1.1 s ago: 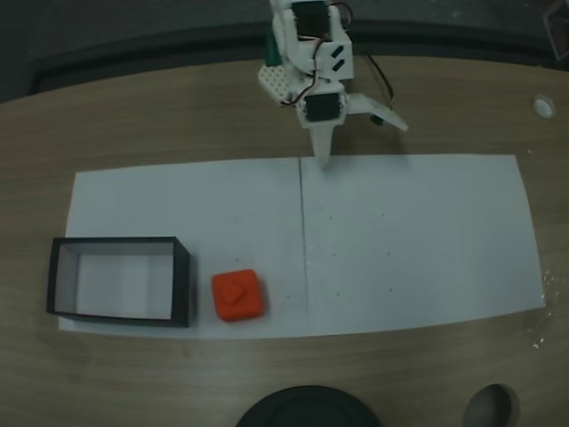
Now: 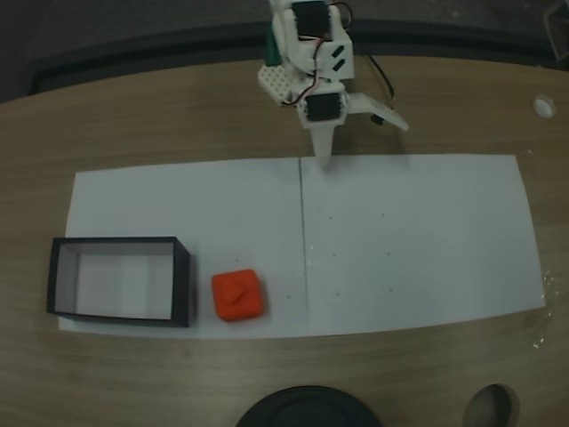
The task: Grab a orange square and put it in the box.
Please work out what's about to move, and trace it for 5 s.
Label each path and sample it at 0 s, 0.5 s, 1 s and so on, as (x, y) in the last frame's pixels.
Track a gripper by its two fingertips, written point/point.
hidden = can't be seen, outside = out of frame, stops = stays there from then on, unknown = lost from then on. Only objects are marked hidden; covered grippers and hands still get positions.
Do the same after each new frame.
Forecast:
orange cube: (237, 295) (237, 295) (237, 295) (237, 295) (237, 295) (237, 295) (200, 282) (137, 260) (74, 238) (78, 267) (97, 277)
gripper: (330, 180)/(330, 179) (330, 180)/(330, 179) (295, 189)/(294, 187) (272, 195)/(274, 185) (229, 270)/(240, 228) (243, 304)/(250, 258) (253, 318)/(256, 290) (247, 321)/(250, 296) (67, 258)/(86, 244) (72, 291)/(87, 275) (91, 298)/(105, 281)

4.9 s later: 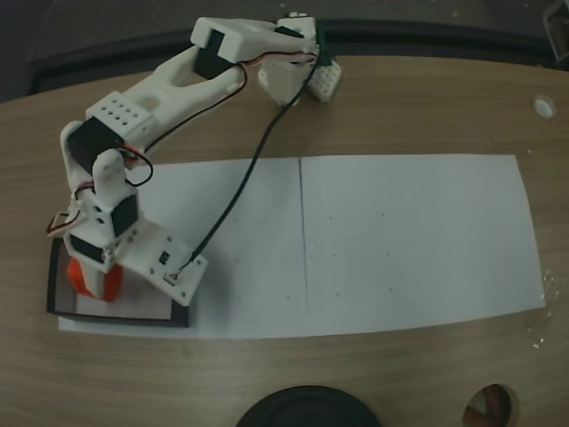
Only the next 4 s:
orange cube: (94, 277) (106, 279) (114, 290) stops
gripper: (89, 298)/(103, 280) (100, 300)/(114, 282) (85, 294)/(102, 276) (72, 260)/(73, 259) (284, 231)/(284, 231) (320, 143)/(320, 143) (314, 127)/(314, 127) (290, 119)/(290, 119) (292, 155)/(292, 155)

